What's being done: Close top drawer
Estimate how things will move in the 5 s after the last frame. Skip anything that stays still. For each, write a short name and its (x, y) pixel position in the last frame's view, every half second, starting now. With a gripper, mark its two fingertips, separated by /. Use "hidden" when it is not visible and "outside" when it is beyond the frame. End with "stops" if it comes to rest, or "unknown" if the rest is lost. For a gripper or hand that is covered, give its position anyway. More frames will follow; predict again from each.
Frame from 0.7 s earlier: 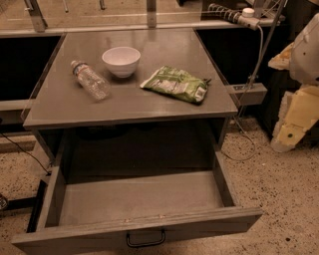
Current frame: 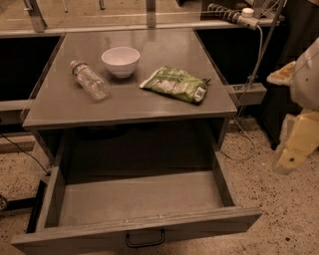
robot gripper with yellow fingers: (268, 79)/(280, 171) (256, 136)/(262, 194) (251, 174)/(253, 199) (247, 195)/(248, 200) (240, 204)/(242, 210) (223, 214)/(224, 220) (205, 224)/(206, 229) (193, 230)/(193, 235) (190, 230)/(191, 235) (191, 227)/(192, 233) (191, 225)/(194, 243)

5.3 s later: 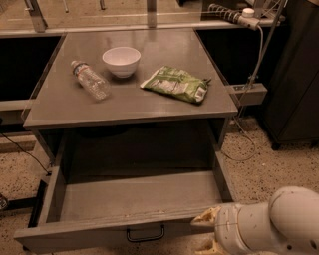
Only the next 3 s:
gray top drawer with black handle: (139, 185) (138, 172) (137, 156) (136, 154) (136, 150) (135, 146) (135, 142)
robot gripper with yellow fingers: (191, 223)/(195, 253) (193, 200)/(202, 250) (197, 173)/(202, 235) (197, 171)/(198, 195) (197, 169)/(197, 180) (197, 167)/(197, 176) (197, 164)/(197, 173)

